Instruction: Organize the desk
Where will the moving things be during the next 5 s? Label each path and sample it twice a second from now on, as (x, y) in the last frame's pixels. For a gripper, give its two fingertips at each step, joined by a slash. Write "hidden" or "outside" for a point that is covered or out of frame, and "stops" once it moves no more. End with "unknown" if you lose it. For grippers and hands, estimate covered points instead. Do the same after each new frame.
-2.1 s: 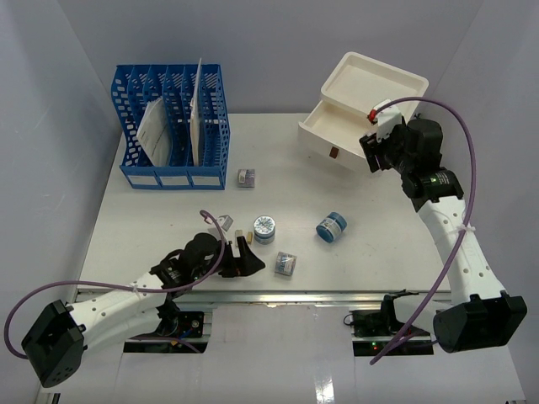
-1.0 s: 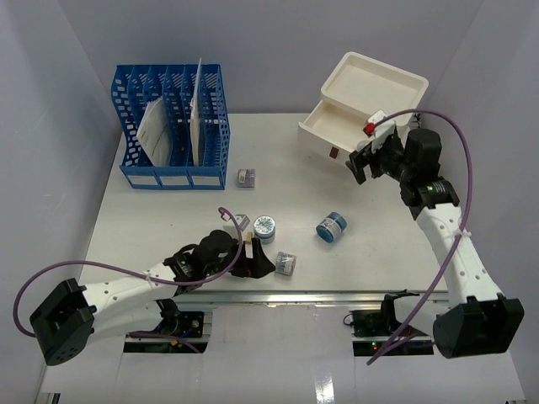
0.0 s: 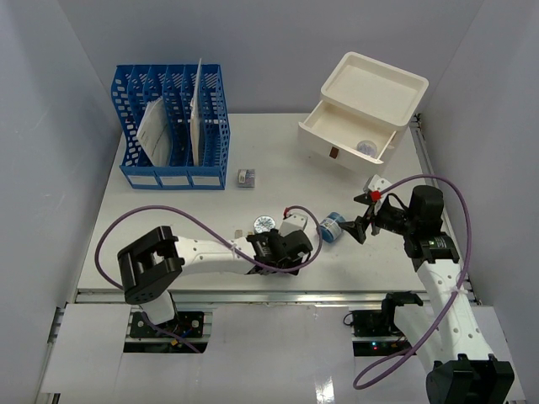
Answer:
clear jar of coloured clips: (246, 178) hidden hidden hidden (246, 178) (246, 178) (246, 178) (246, 178) (289, 110) (332, 118) (330, 130)
robot's left gripper: (278, 256)/(295, 262) (310, 141)/(329, 143) (339, 116)/(357, 121) (340, 113)/(365, 122) (252, 140)/(277, 142) (234, 173)/(258, 172) (237, 172)/(256, 172) (243, 175)/(259, 174) (277, 103)/(292, 101) (317, 110)/(333, 110) (309, 105)/(333, 108)
robot's right gripper: (338, 222)/(353, 198) (346, 217)/(364, 195) (347, 217)/(364, 196) (347, 217)/(365, 196) (349, 216)/(367, 195) (352, 215)/(370, 195) (352, 216)/(370, 196) (352, 216)/(369, 196) (352, 216)/(369, 196) (351, 216)/(369, 196) (347, 225)/(361, 201)

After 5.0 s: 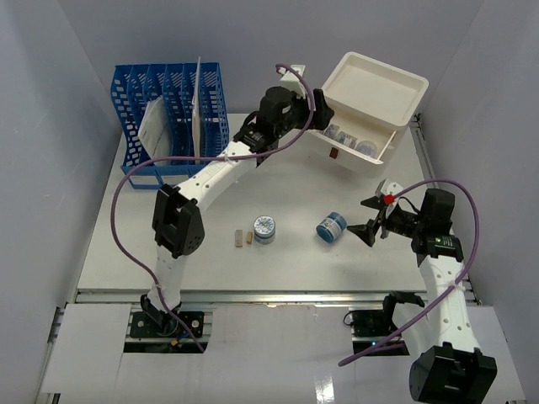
cream drawer cabinet: (365, 114) (365, 114) (372, 108) (388, 104) (392, 102) (392, 102) (392, 102) (392, 102) (392, 102) (386, 103) (366, 105)
cream top drawer: (348, 135) (348, 135) (357, 132) (388, 129) (396, 127) (399, 127) (400, 127) (400, 127) (400, 127) (393, 128) (372, 130)
clear jar of silver clips: (346, 140) (346, 140) hidden (391, 125) hidden hidden (403, 127) (402, 127) hidden hidden hidden
clear jar of pastel clips: (366, 149) (366, 149) (371, 143) (407, 132) (420, 129) (424, 128) (424, 129) (424, 129) (424, 129) (424, 129) hidden
robot's left gripper: (306, 107)/(331, 111) (239, 186)/(259, 198) (232, 225)/(249, 233) (245, 225)/(261, 231) (253, 218)/(269, 224) (253, 216)/(269, 223) (250, 214)/(265, 222) (248, 218)/(264, 225) stops
robot's right gripper: (347, 225)/(359, 203) (320, 204)/(322, 199) (327, 158)/(333, 149) (347, 152)/(361, 139) (351, 148)/(369, 136) (342, 122)/(364, 113) (349, 109)/(369, 108) (347, 114)/(362, 114) (356, 110)/(358, 110) (351, 111)/(353, 111) (323, 116)/(325, 115)

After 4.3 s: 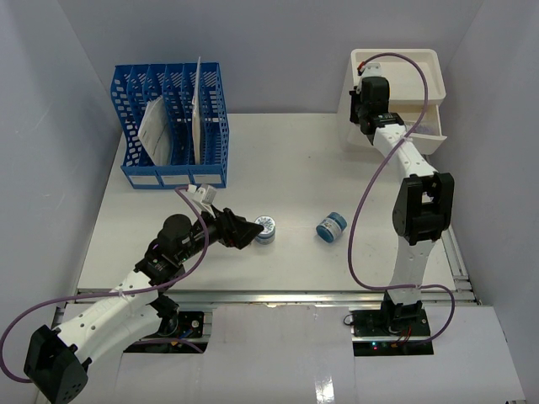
cream drawer cabinet: (392, 102) (373, 104) (353, 107) (338, 109) stops
cream top drawer: (400, 127) (379, 129) (358, 131) (341, 133) stops
clear jar of pastel clips: (424, 129) hidden hidden hidden hidden (368, 136) stops
robot's right gripper: (354, 111)/(356, 111) (332, 114)/(334, 114) (296, 123)/(308, 120) (289, 141)/(309, 122) (304, 126)/(319, 100) (319, 127)/(327, 102) (327, 113)/(329, 109) (295, 127)/(295, 126) (318, 124)/(334, 101) (328, 116)/(340, 93) (334, 111)/(338, 102)

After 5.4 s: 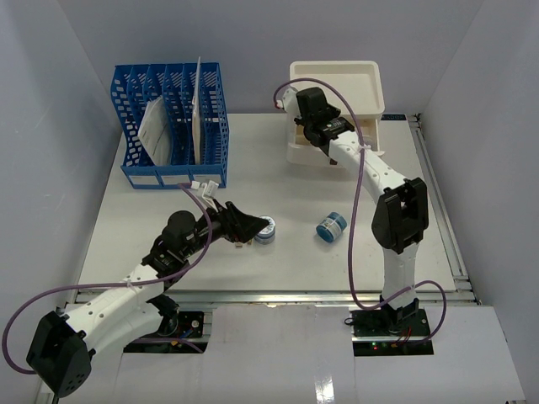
cream drawer cabinet: (335, 114) (323, 120) (323, 120) (323, 120) (325, 118) (327, 115) (327, 115) (330, 111) (334, 107) stops
cream top drawer: (335, 140) (313, 147) (313, 147) (313, 147) (315, 142) (318, 136) (317, 136) (320, 129) (323, 121) stops
clear jar of silver clips: hidden (317, 150) (318, 150) (318, 150) (320, 144) (325, 136) (324, 136) hidden hidden hidden hidden
clear jar of coloured clips: hidden (302, 146) (302, 146) (302, 146) (304, 140) (308, 132) (306, 132) (310, 124) (314, 115) hidden (314, 111)
clear jar of pastel clips: (364, 144) hidden hidden (339, 155) (340, 149) (344, 140) (342, 140) hidden hidden hidden hidden
robot's left gripper: (254, 217)/(268, 221) (256, 215)/(270, 218) (281, 188)/(298, 191) (303, 177)/(317, 181) (319, 174)/(325, 176) (338, 162)/(342, 164) (314, 168)/(322, 171) (305, 141)/(312, 143) (313, 135)/(319, 135) (303, 148)/(310, 148) (303, 145)/(310, 146)
robot's right gripper: (326, 120)/(333, 110) (310, 124)/(316, 115) (306, 130)/(322, 112) (325, 131)/(337, 117) (326, 125)/(333, 116) (327, 123)/(334, 114) (318, 128)/(334, 112) (315, 128)/(333, 113) (318, 127)/(337, 113) (313, 120)/(328, 109) (322, 111)/(336, 101)

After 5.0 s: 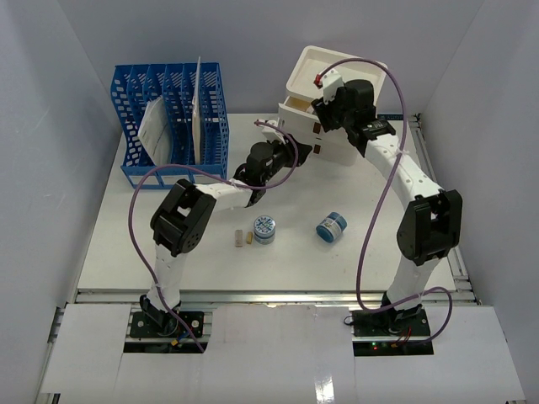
cream top drawer: (323, 120) (323, 120) (324, 119) (324, 119) (330, 112) (332, 108) stops
robot's left gripper: (303, 145)/(310, 146) (301, 149)/(308, 149) (306, 137)/(314, 139) (316, 135)/(323, 136) (321, 121)/(328, 121) (305, 137)/(318, 137) (308, 131)/(322, 133) (321, 137)/(331, 139) (320, 137)/(327, 138) (315, 133)/(326, 135) (323, 130)/(326, 131)
robot's right gripper: (320, 115)/(334, 105) (322, 102)/(338, 92) (326, 101)/(331, 98) (325, 102)/(328, 99) (323, 107)/(326, 104) (321, 117)/(330, 110) (328, 130)/(346, 115) (334, 157)/(351, 143) (336, 166)/(353, 152) (339, 169)/(357, 155) (340, 174)/(357, 160)

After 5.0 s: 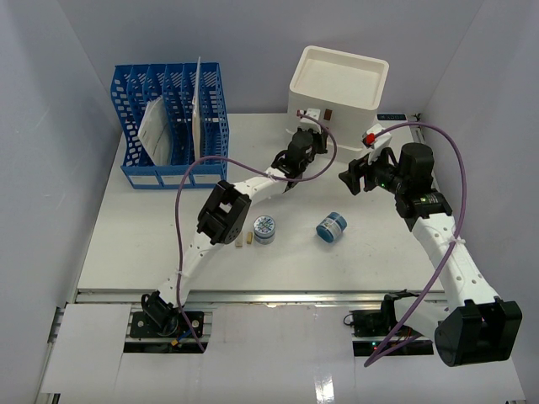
cream middle drawer: (328, 130) (328, 130) (328, 130) (328, 130) (328, 130) (328, 130) (328, 130) (328, 133) (323, 142) stops
robot's left gripper: (324, 130)/(325, 131) (318, 138)/(318, 138) (301, 157)/(311, 159) (246, 162)/(270, 170) (219, 209)/(240, 213) (214, 219)/(235, 222) (213, 223)/(233, 224) (213, 225)/(232, 226) (211, 228)/(230, 230) (212, 232)/(231, 234) (214, 234)/(233, 235)
robot's right gripper: (340, 174)/(357, 161) (343, 176)/(361, 163) (340, 184)/(361, 168) (308, 167)/(330, 155) (303, 143)/(327, 143) (310, 130)/(331, 131) (322, 133)/(325, 133) (325, 142)/(326, 142) (304, 162)/(311, 162) (295, 201)/(309, 180) (326, 226)/(346, 208)

